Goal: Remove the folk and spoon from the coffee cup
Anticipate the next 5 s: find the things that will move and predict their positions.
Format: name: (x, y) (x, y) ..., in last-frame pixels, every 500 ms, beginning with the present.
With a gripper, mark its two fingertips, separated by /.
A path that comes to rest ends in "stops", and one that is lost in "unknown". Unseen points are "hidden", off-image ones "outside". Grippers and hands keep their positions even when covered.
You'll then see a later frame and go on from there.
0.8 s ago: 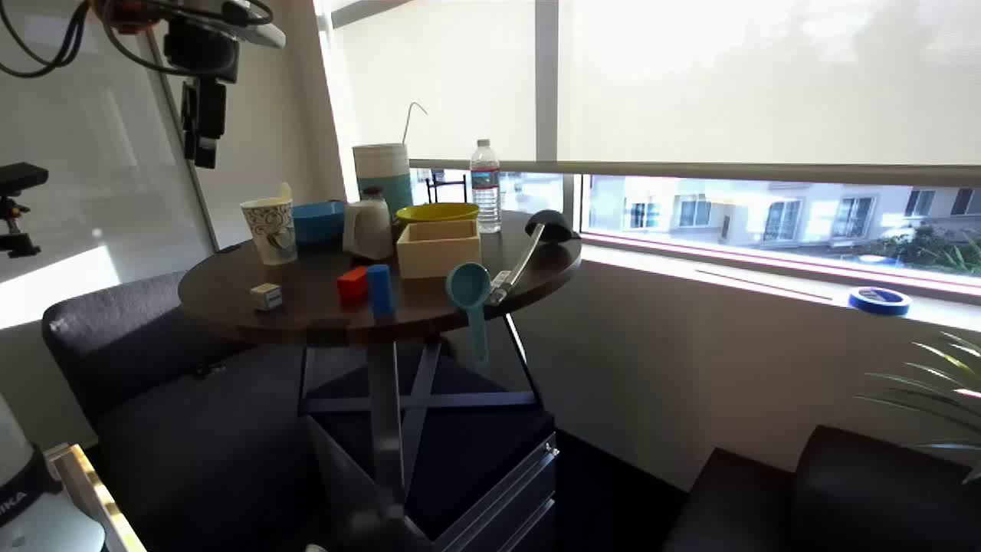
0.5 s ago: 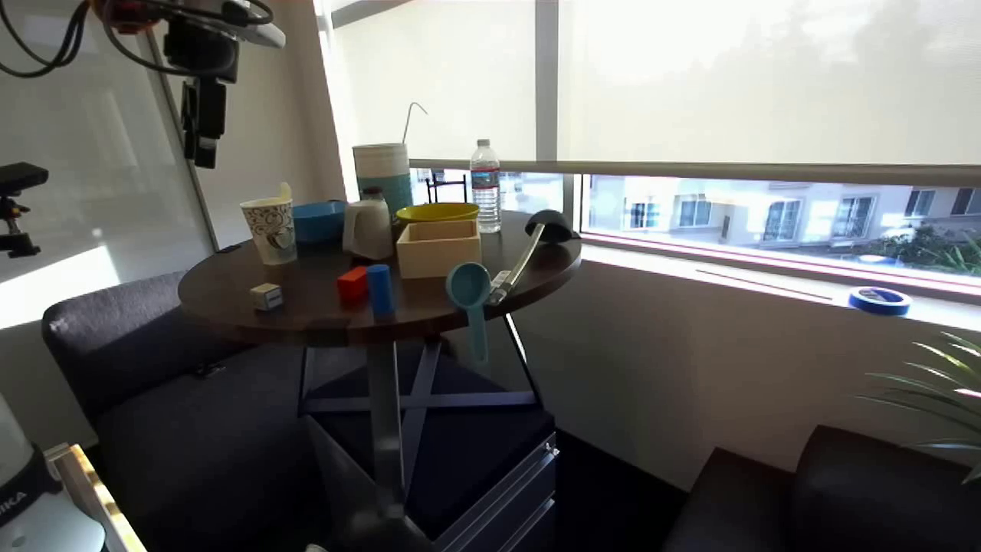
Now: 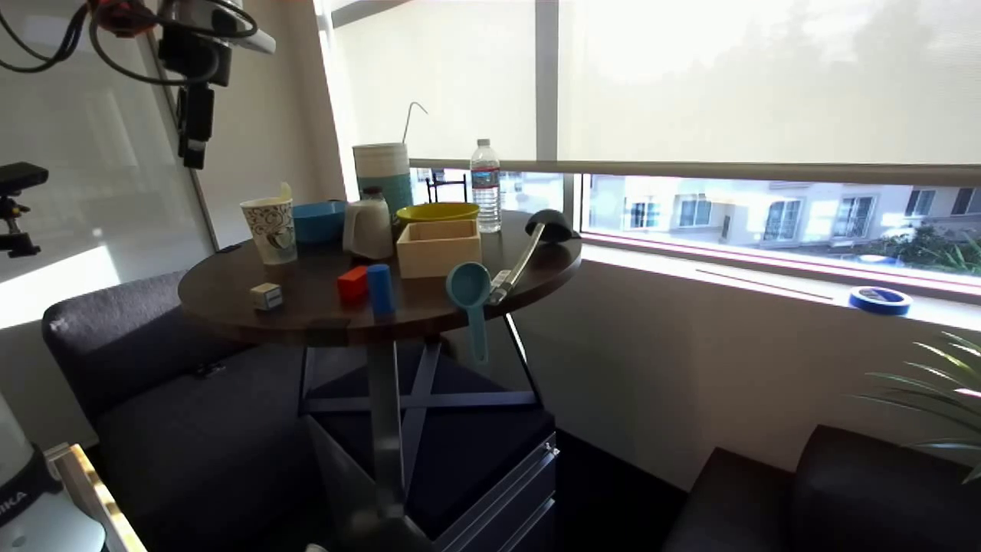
cream plastic fork: (279, 221) (279, 221) (279, 221) (279, 221) (279, 221) (280, 221) (281, 221) (276, 210) (260, 176) (248, 160) (245, 196)
cream plastic spoon: (280, 219) (280, 219) (280, 219) (280, 219) (281, 219) (282, 219) (283, 219) (278, 208) (260, 173) (248, 157) (246, 193)
gripper: (195, 168)/(190, 160) (208, 177)/(223, 167) (244, 185)/(268, 174) (261, 189)/(281, 180) (272, 188)/(287, 182) (277, 192)/(290, 186) (283, 193)/(285, 193) (283, 183)/(284, 182) (263, 142)/(264, 141) (249, 116)/(251, 116) (260, 163)/(263, 164)

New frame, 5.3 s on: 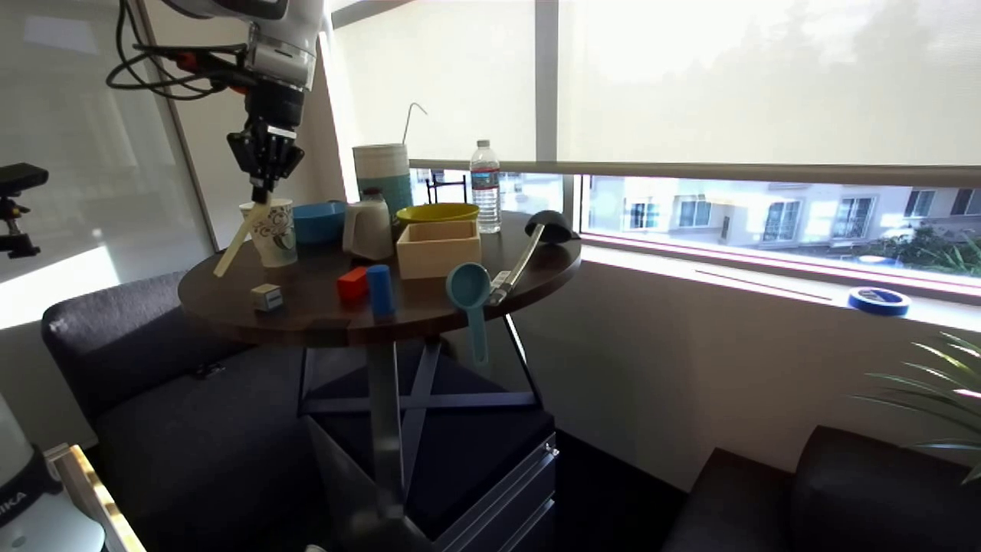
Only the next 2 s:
cream plastic fork: (241, 236) (255, 247) (268, 257) (279, 261) (276, 267)
cream plastic spoon: (242, 235) (256, 245) (270, 255) (281, 260) (287, 266)
gripper: (262, 202)/(265, 202) (276, 227)/(279, 227) (293, 239)/(296, 238) (290, 246)/(299, 245) (278, 235)/(315, 229)

